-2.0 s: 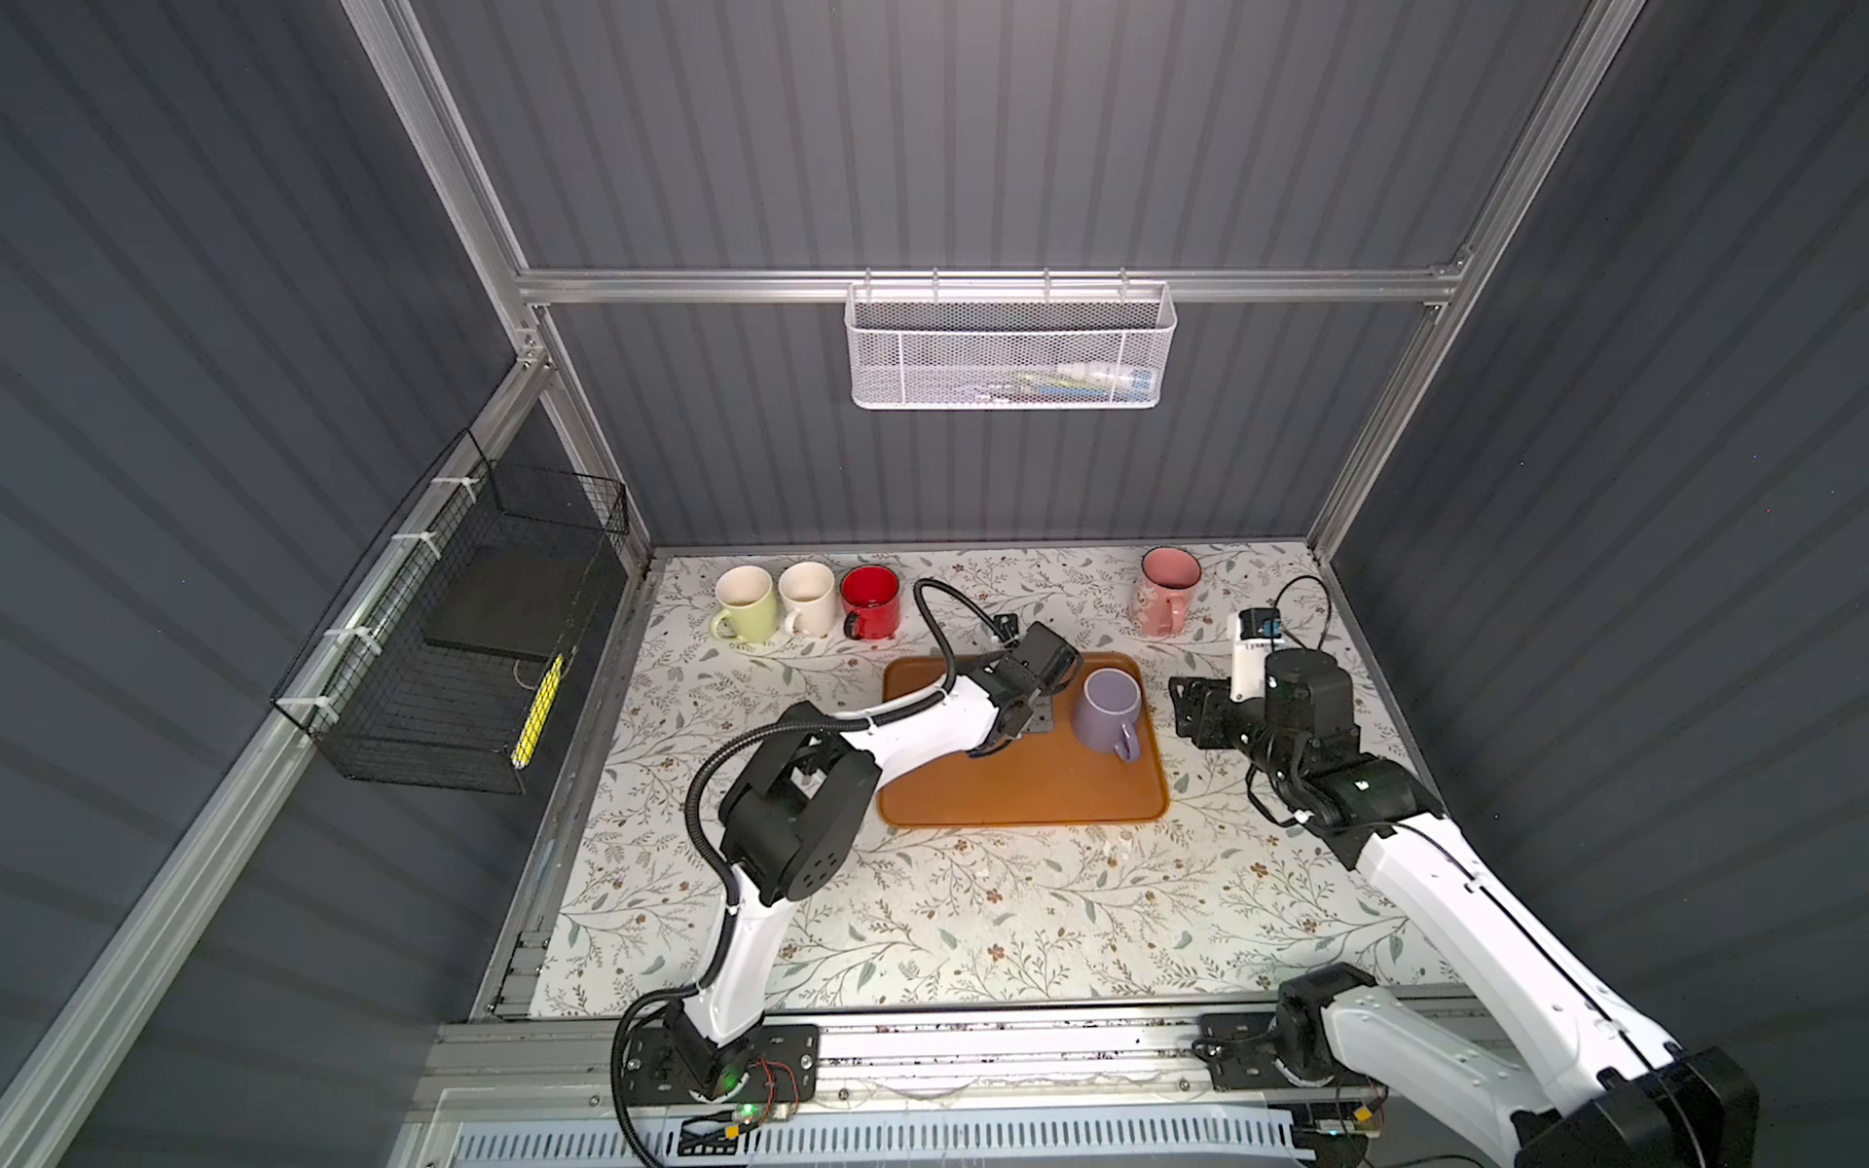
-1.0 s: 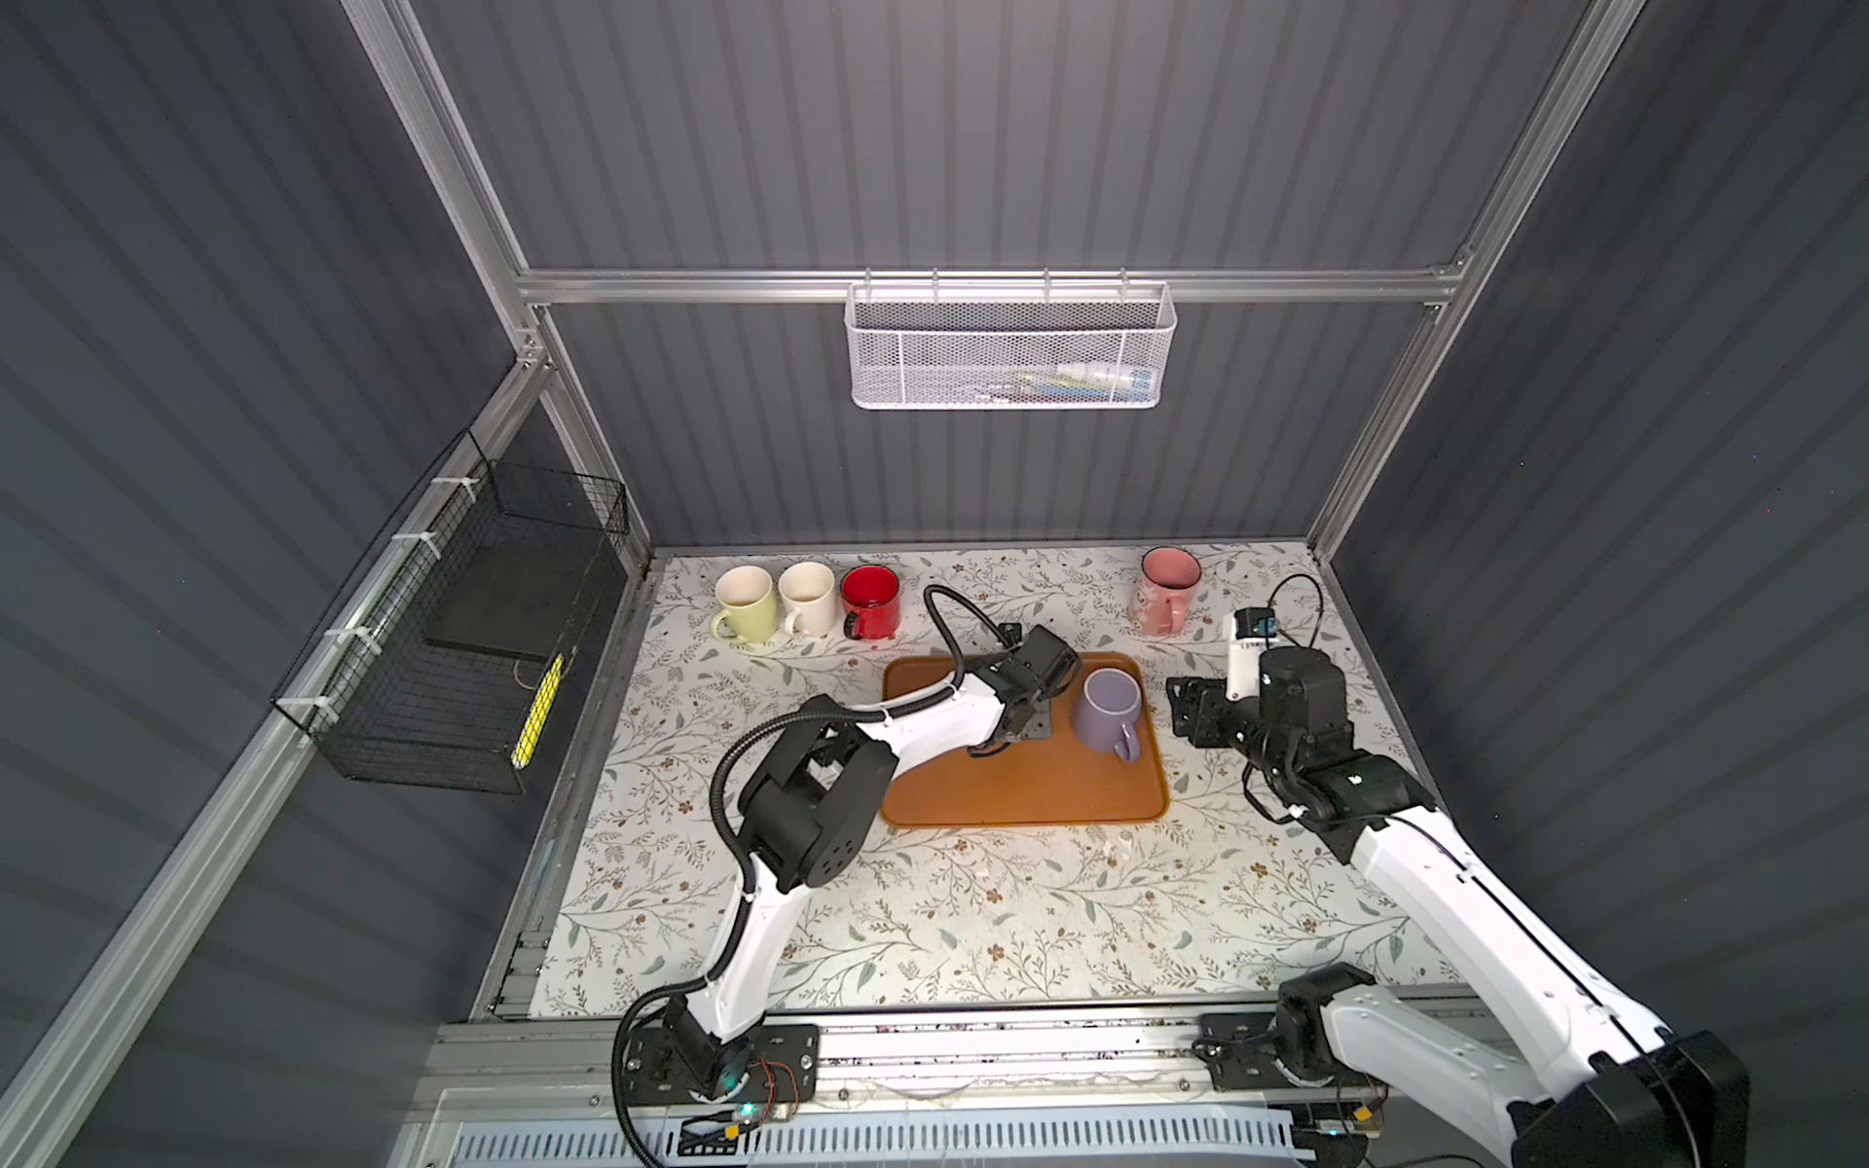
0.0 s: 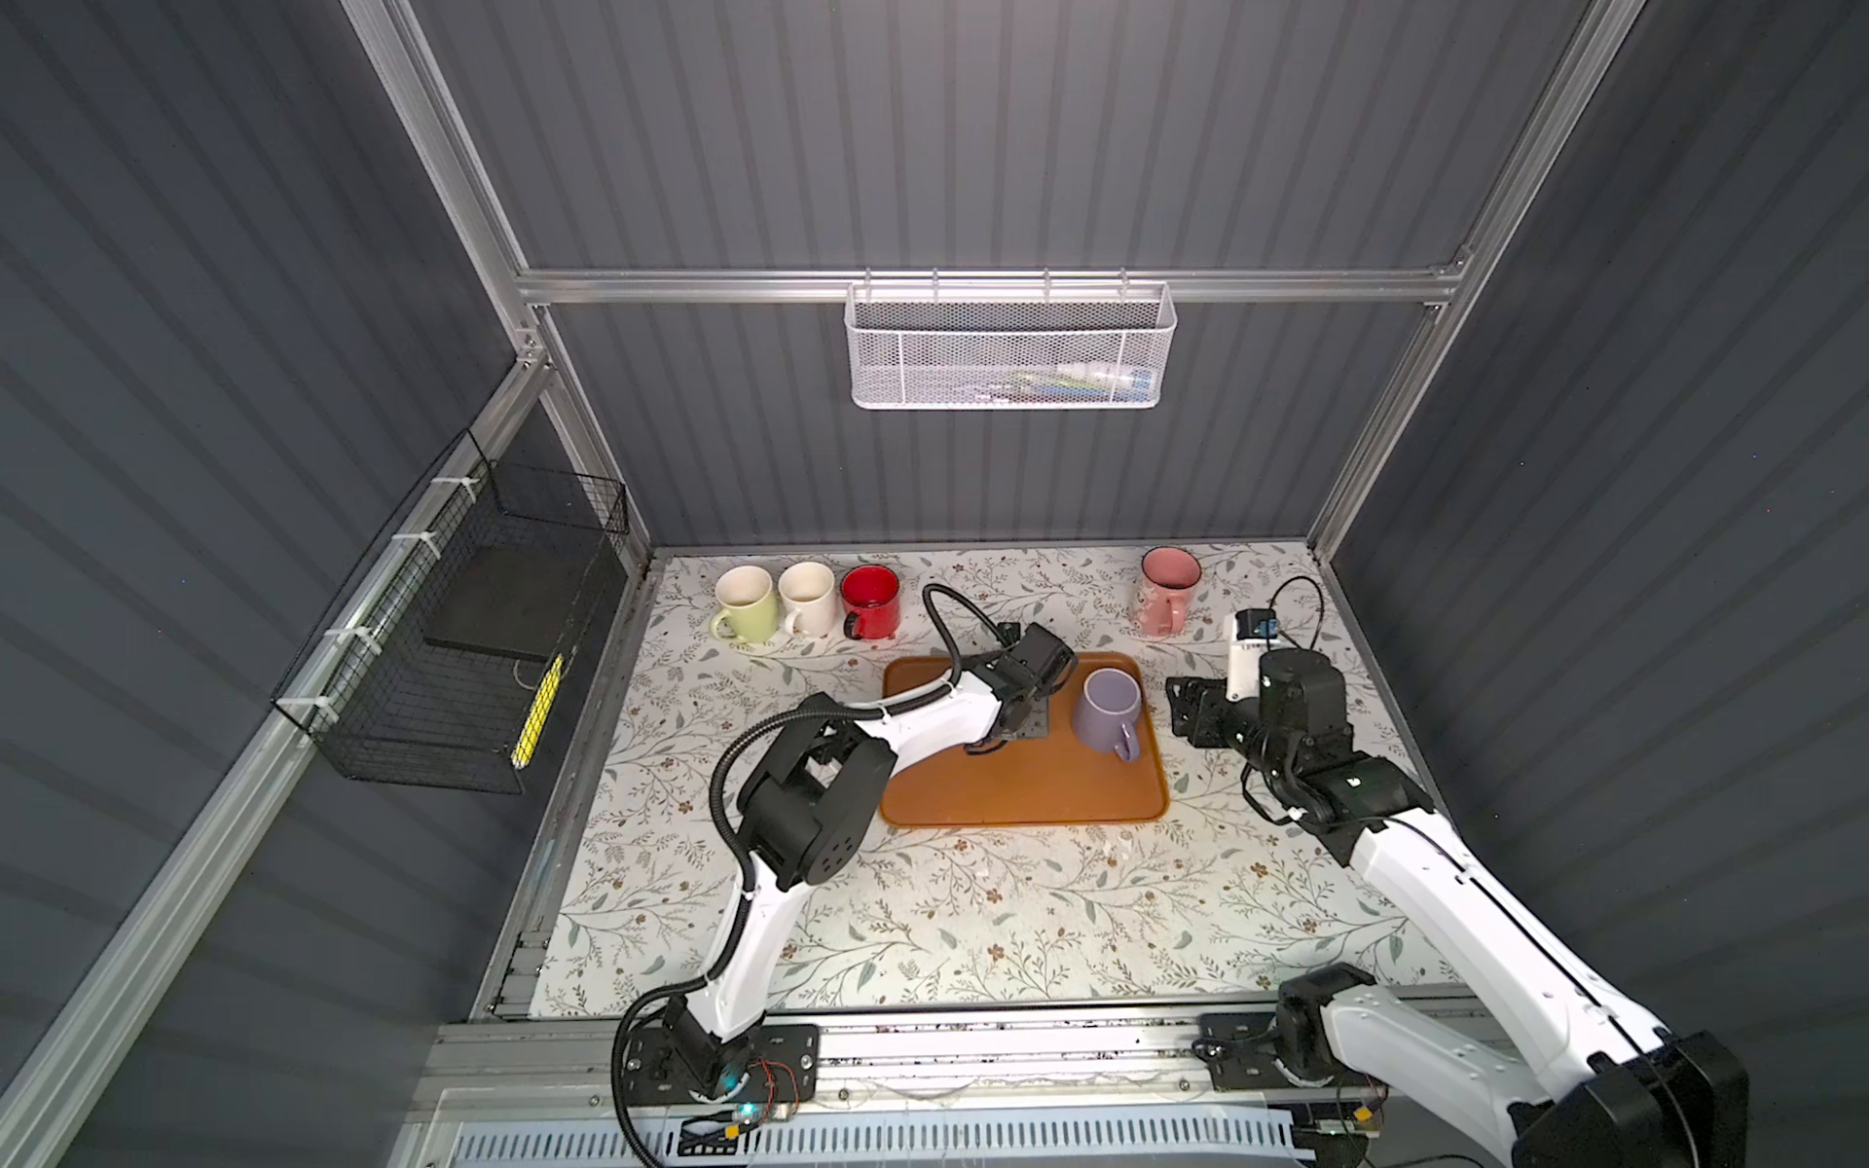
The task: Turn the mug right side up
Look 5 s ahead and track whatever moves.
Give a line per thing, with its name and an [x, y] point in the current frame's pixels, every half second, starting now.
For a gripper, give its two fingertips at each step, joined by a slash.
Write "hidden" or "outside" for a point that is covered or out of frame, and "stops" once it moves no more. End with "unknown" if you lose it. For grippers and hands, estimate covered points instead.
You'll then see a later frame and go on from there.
blue mug: hidden hidden hidden hidden [1002, 672] [1002, 651] [1015, 638] [1030, 626] [1046, 617] [1059, 614] [1070, 618]
robot's left gripper: [1003, 716]/[1022, 716] [1008, 715]/[1018, 716] [1008, 713]/[1017, 714] [999, 719]/[1008, 720] [990, 698]/[999, 699] [990, 690]/[999, 690] [1004, 675]/[1012, 676] [1025, 670]/[1032, 670] [1039, 661]/[1044, 661] [1055, 664]/[1059, 664] [1065, 670]/[1070, 670]
robot's right gripper: [1169, 682]/[1224, 683] [1170, 682]/[1224, 683] [1170, 683]/[1224, 684] [1170, 682]/[1224, 684] [1169, 680]/[1223, 681] [1163, 689]/[1215, 692] [1149, 691]/[1191, 690] [1128, 689]/[1153, 679] [1111, 668]/[1121, 660] [1097, 640]/[1100, 630] [1084, 638]/[1081, 624]

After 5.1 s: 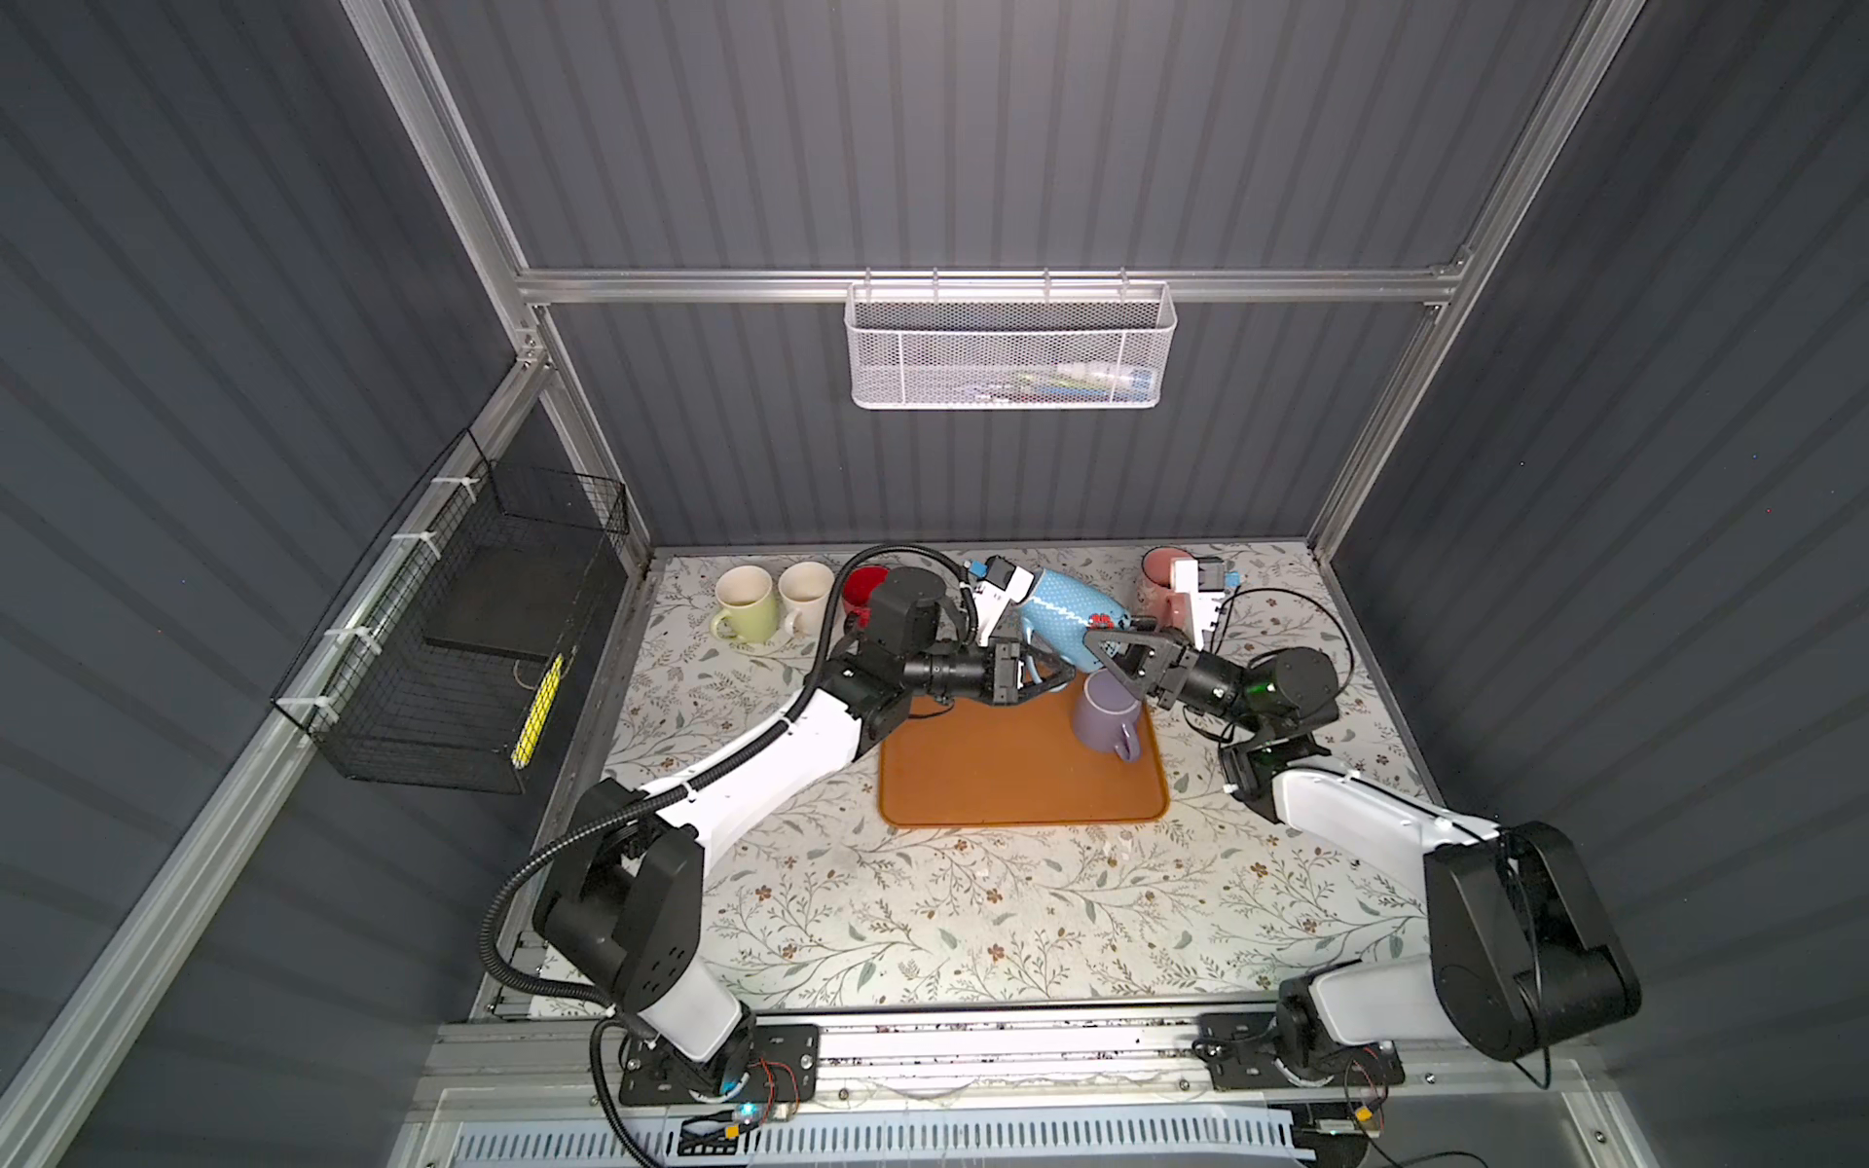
blue mug: [1072, 619] [1075, 616] [1078, 610] [1078, 610] [1078, 616] [1080, 628] [1101, 635] [1148, 628] [1213, 630] [1244, 623] [1266, 606]
robot's left gripper: [1067, 670]/[1071, 671] [1069, 667]/[1074, 668] [1076, 663]/[1080, 664] [1075, 664]/[1081, 666] [1064, 662]/[1077, 665] [1030, 652]/[1047, 655] [1006, 651]/[1026, 655] [974, 657]/[998, 663] [970, 668]/[996, 677] stops
robot's right gripper: [1084, 637]/[1081, 623] [1079, 628]/[1076, 621] [1075, 622]/[1073, 618] [1074, 622]/[1073, 619] [1075, 618]/[1074, 617] [1078, 626]/[1078, 625] [1092, 633]/[1094, 633] [1140, 617]/[1144, 617] [1188, 619]/[1194, 620] [1204, 630]/[1211, 630] [1232, 606]/[1239, 606]

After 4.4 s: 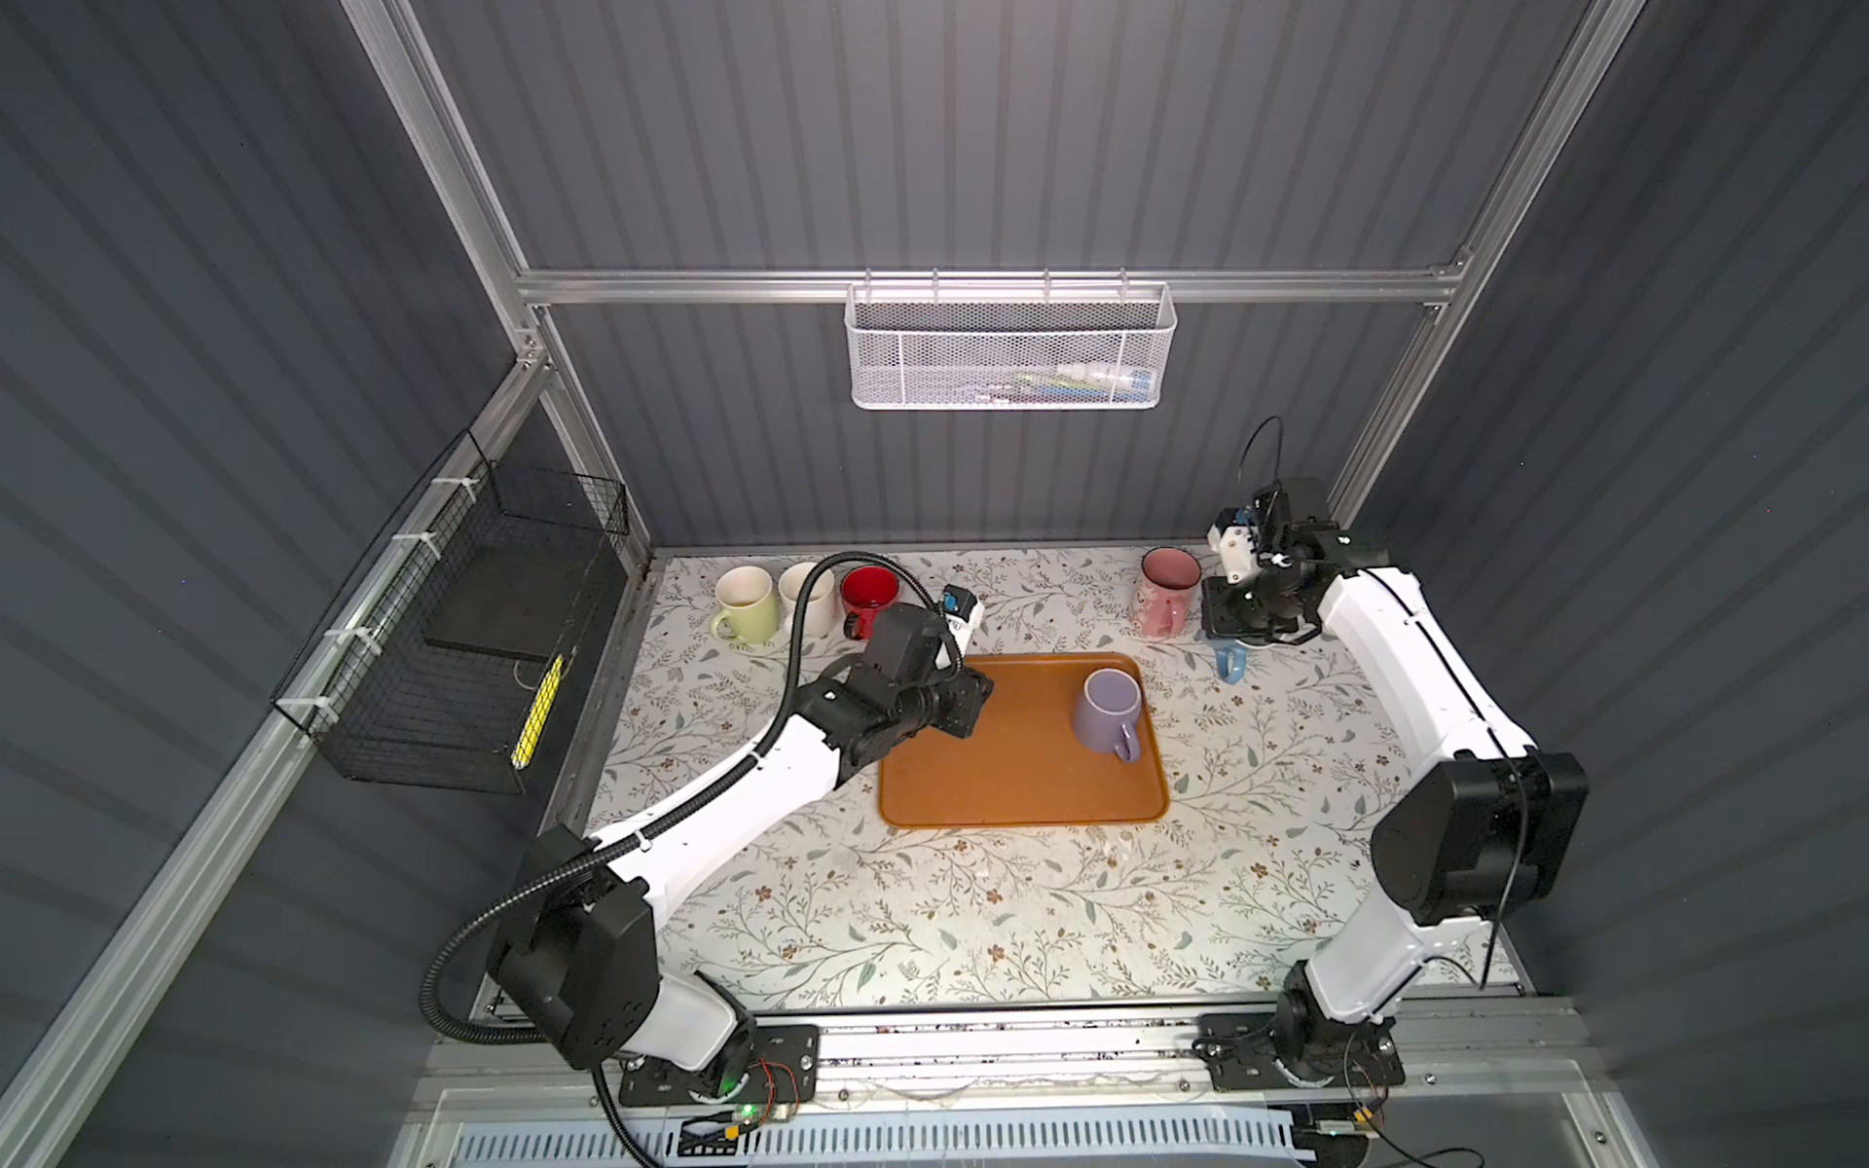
robot's right gripper: [1204, 623]/[1211, 623] [1231, 610]/[1237, 610] [1228, 606]/[1234, 605] [1223, 605]/[1229, 604] [1216, 598]/[1222, 598] [1208, 603]/[1213, 602] [1206, 600]/[1211, 600] [1201, 597]/[1215, 595] [1199, 597]/[1217, 594] [1203, 579]/[1229, 575] [1213, 562]/[1242, 558]

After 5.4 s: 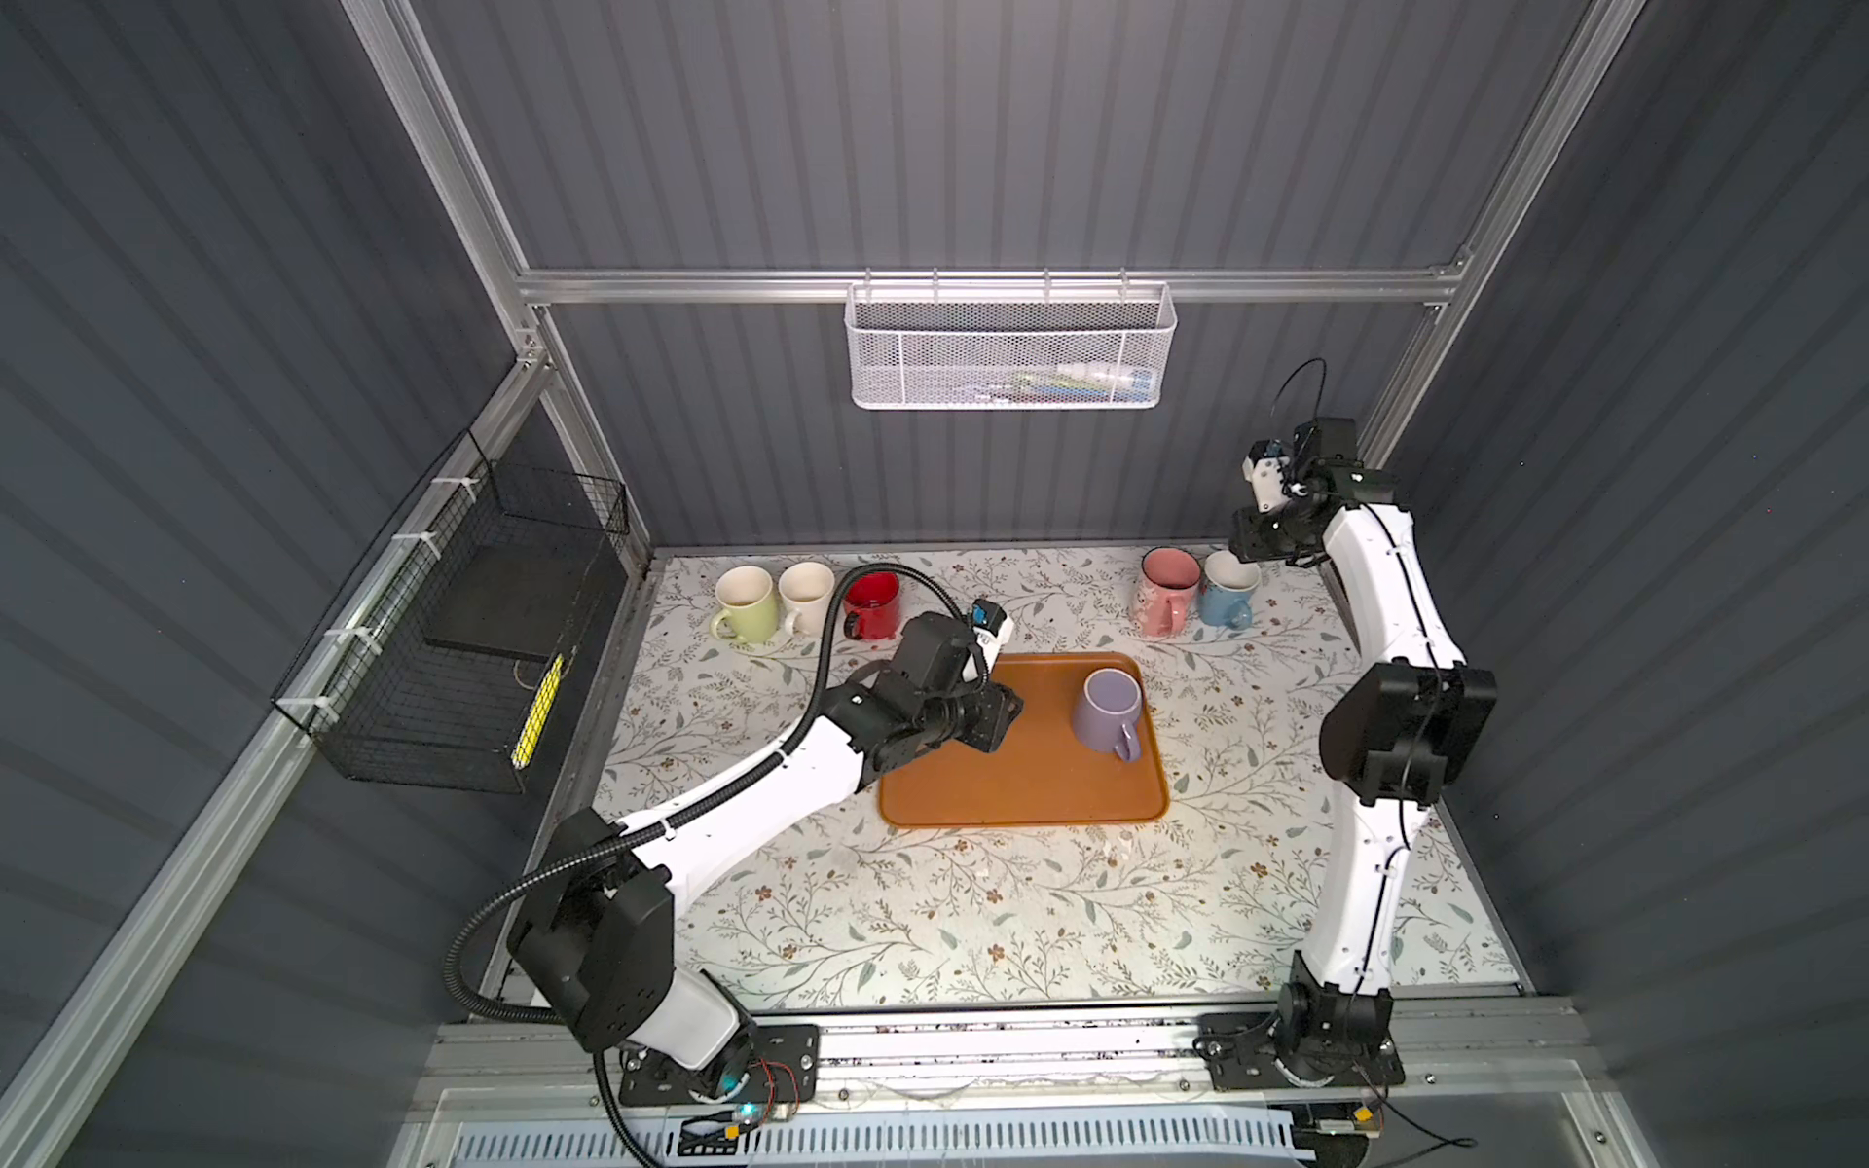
robot's left gripper: [997, 696]/[1021, 706] [1032, 717]/[1059, 726] [1077, 736]/[1105, 741] [1120, 752]/[1149, 753] [1106, 759]/[1140, 758] [1106, 762]/[1141, 760] [1109, 752]/[1144, 749] [1091, 752]/[1123, 748] [1066, 741]/[1097, 738] stops
robot's right gripper: [1227, 547]/[1258, 543] [1220, 582]/[1255, 579] [1201, 655]/[1240, 653] [1201, 672]/[1251, 673] [1193, 672]/[1245, 674] [1189, 671]/[1241, 672] [1186, 671]/[1237, 672] stops

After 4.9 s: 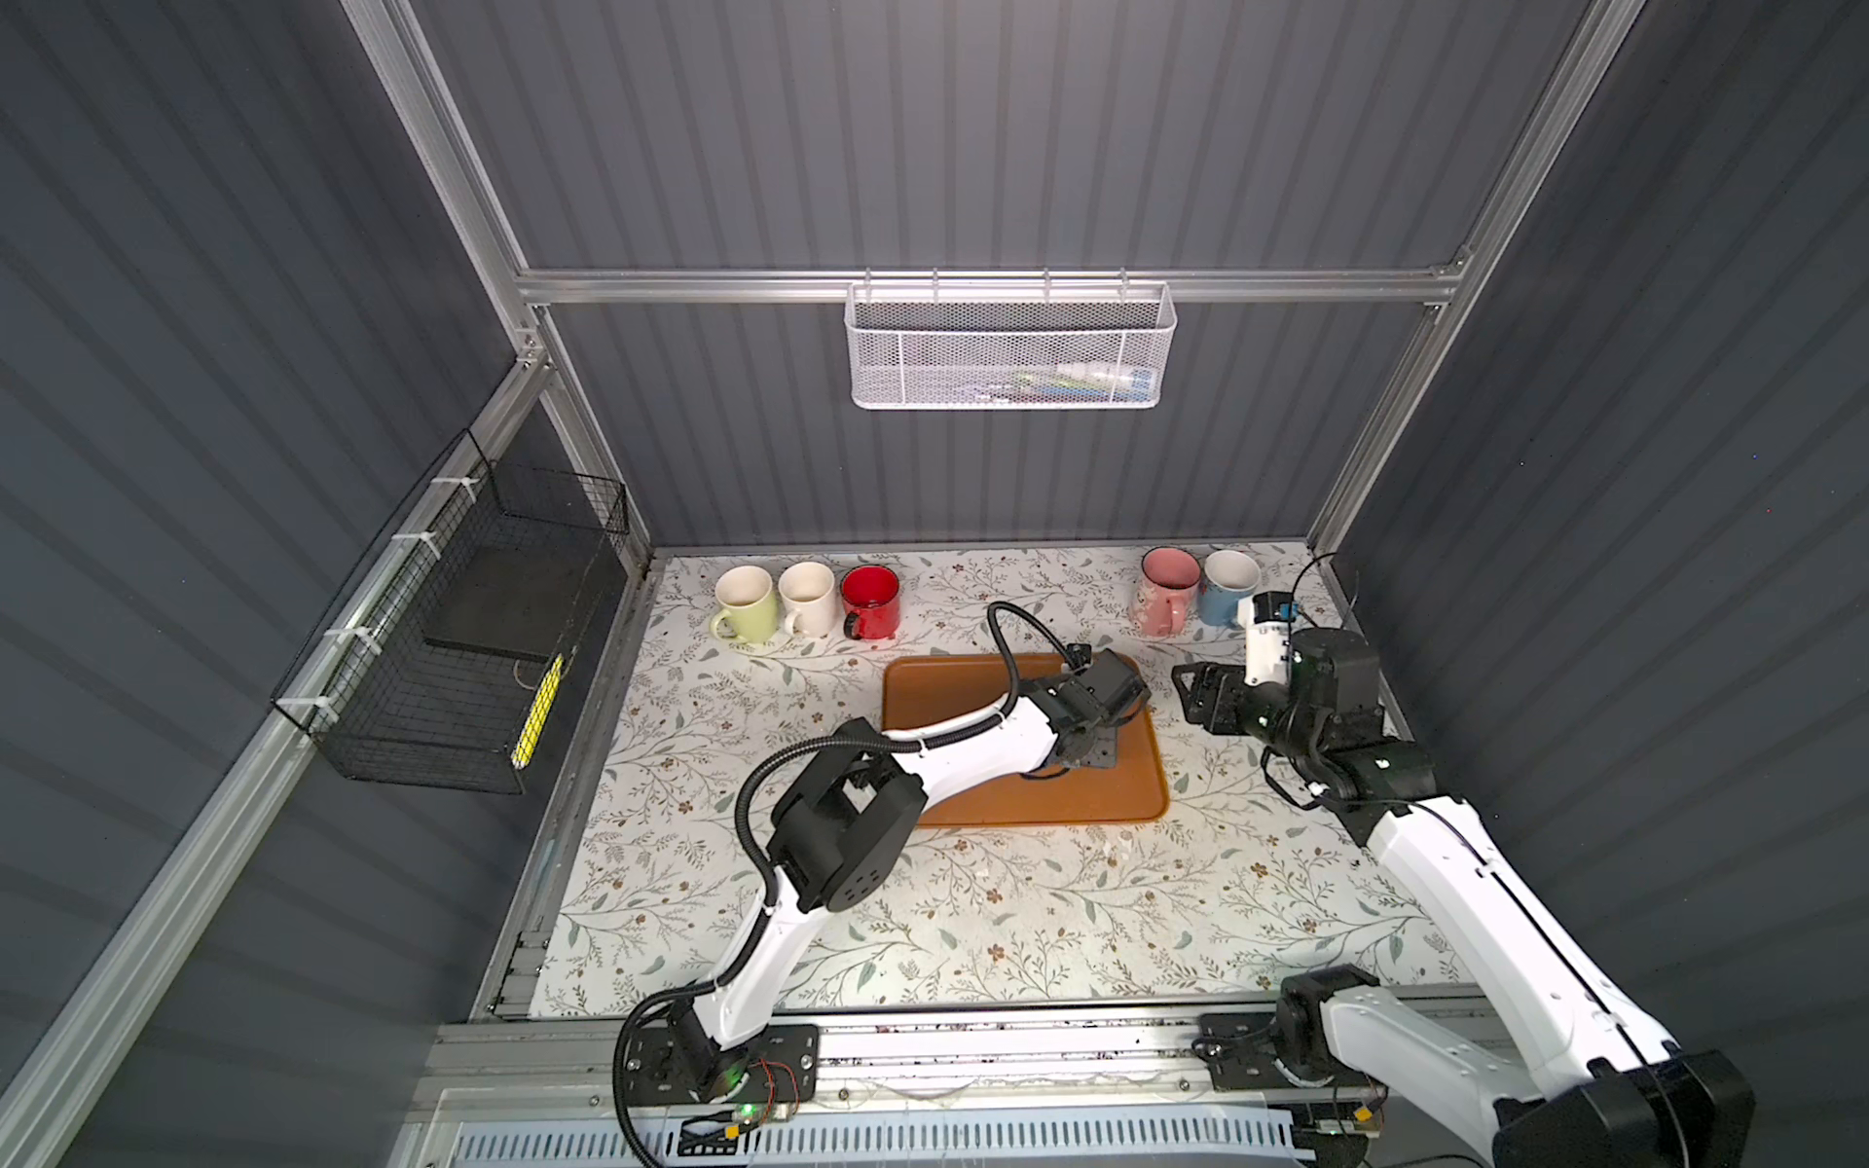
purple mug: hidden hidden hidden hidden hidden hidden hidden [1103, 693] [1100, 665] [1111, 639] [1136, 623]
robot's left gripper: [1067, 740]/[1097, 743] [1065, 749]/[1093, 753] [1064, 752]/[1091, 757] [1073, 750]/[1090, 753] [1075, 751]/[1083, 752] [1074, 753]/[1083, 755] [1083, 749]/[1091, 751] [1075, 747]/[1083, 748] [1068, 704]/[1076, 704] [1095, 692]/[1102, 692] [1117, 676]/[1123, 676]
robot's right gripper: [1175, 671]/[1226, 674] [1175, 673]/[1226, 676] [1177, 674]/[1228, 677] [1177, 676]/[1228, 679] [1177, 677]/[1228, 681] [1180, 685]/[1231, 689] [1190, 689]/[1237, 697] [1187, 692]/[1233, 701] [1182, 701]/[1224, 712] [1177, 699]/[1205, 701] [1177, 680]/[1193, 677]

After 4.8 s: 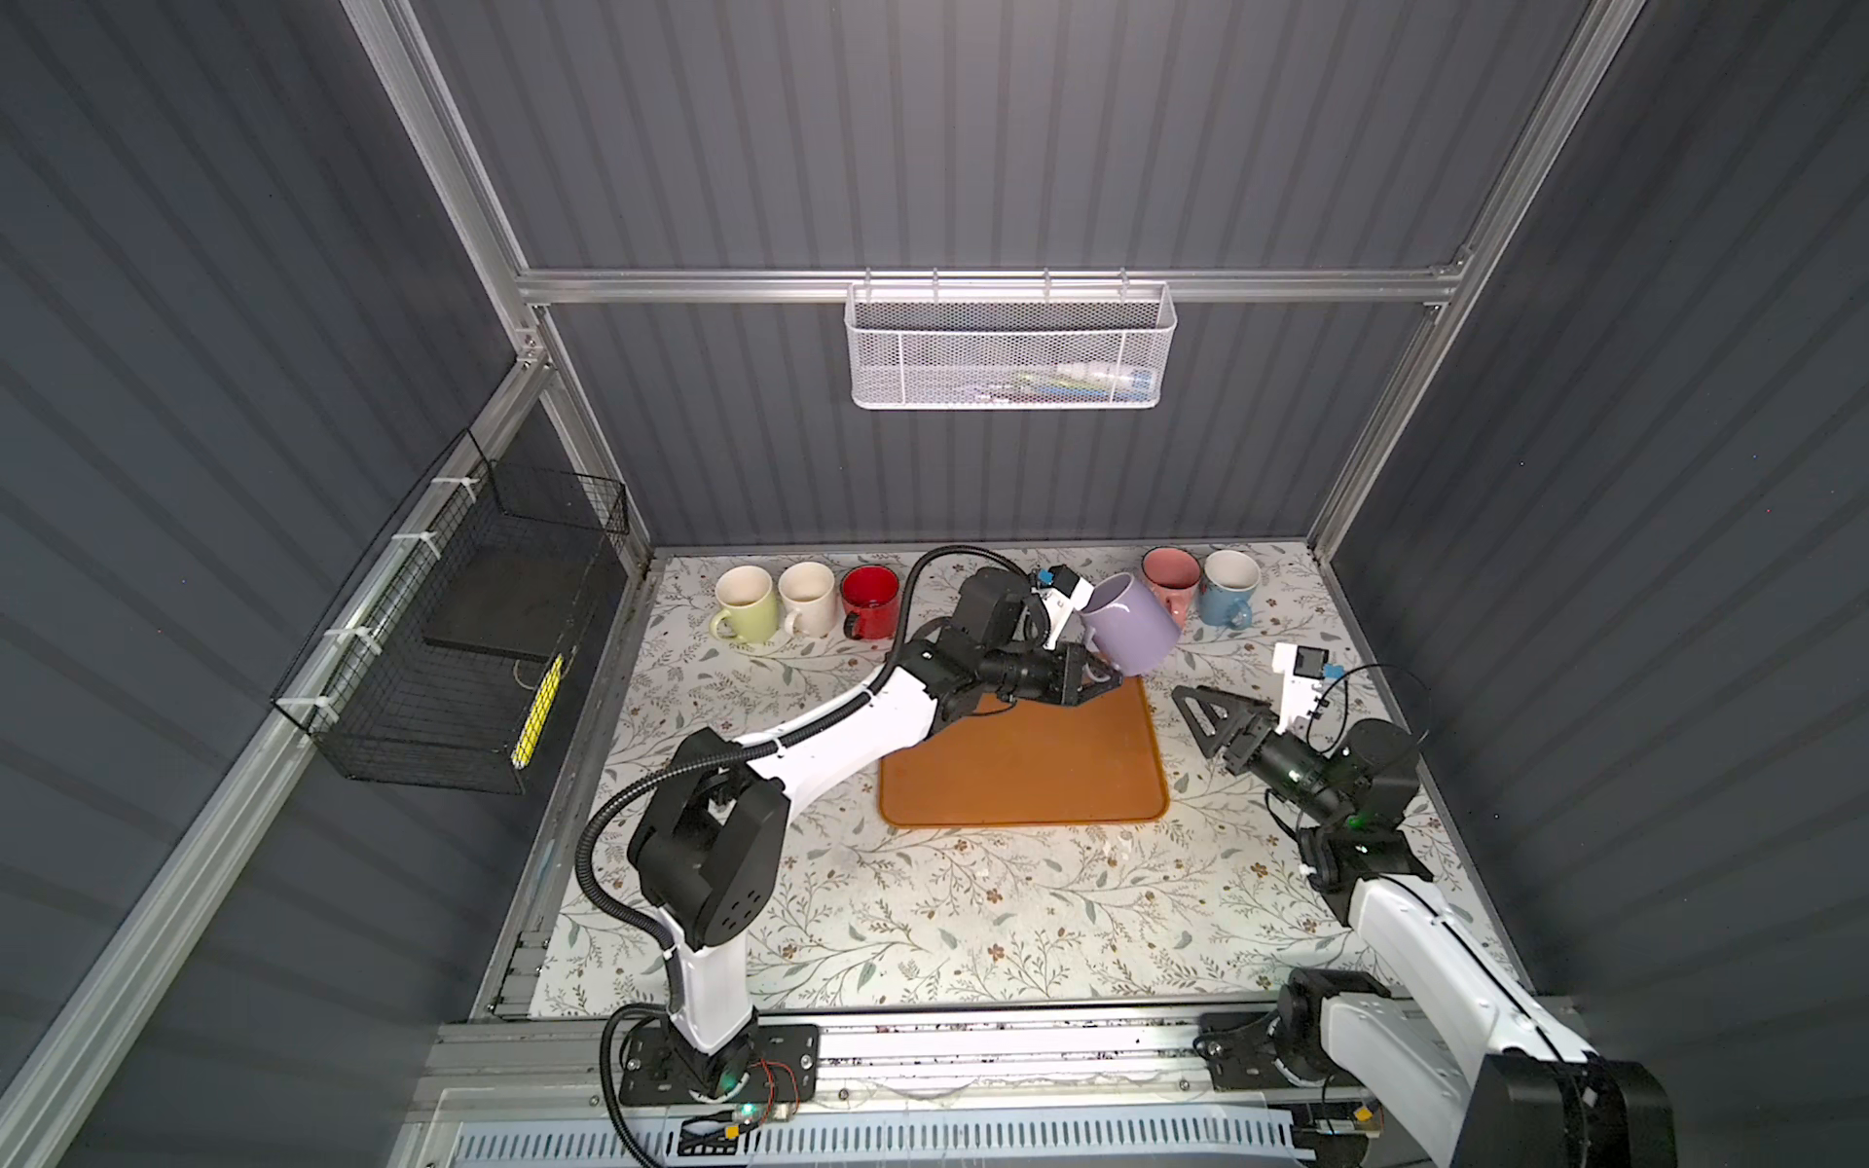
purple mug: [1130, 625] [1145, 619] [1148, 625] [1151, 625] [1159, 619] [1165, 613] [1168, 618] [1173, 634] [1198, 658] [1250, 642] [1273, 625]
robot's left gripper: [1111, 676]/[1117, 677] [1131, 674]/[1137, 675] [1133, 684]/[1138, 684] [1141, 685]/[1146, 685] [1151, 680]/[1155, 680] [1155, 674]/[1159, 673] [1154, 677]/[1163, 676] [1133, 679]/[1147, 679] [1085, 670]/[1103, 674] [1005, 678]/[1027, 685] [986, 679]/[1007, 688]
robot's right gripper: [1176, 691]/[1197, 690] [1170, 667]/[1182, 664] [1149, 652]/[1160, 645] [1139, 641]/[1147, 636] [1141, 629]/[1144, 626] [1145, 621]/[1147, 618] [1145, 622]/[1148, 620] [1151, 620]/[1155, 620] [1183, 641]/[1189, 643] [1219, 637]/[1226, 638] [1243, 622]/[1250, 623]

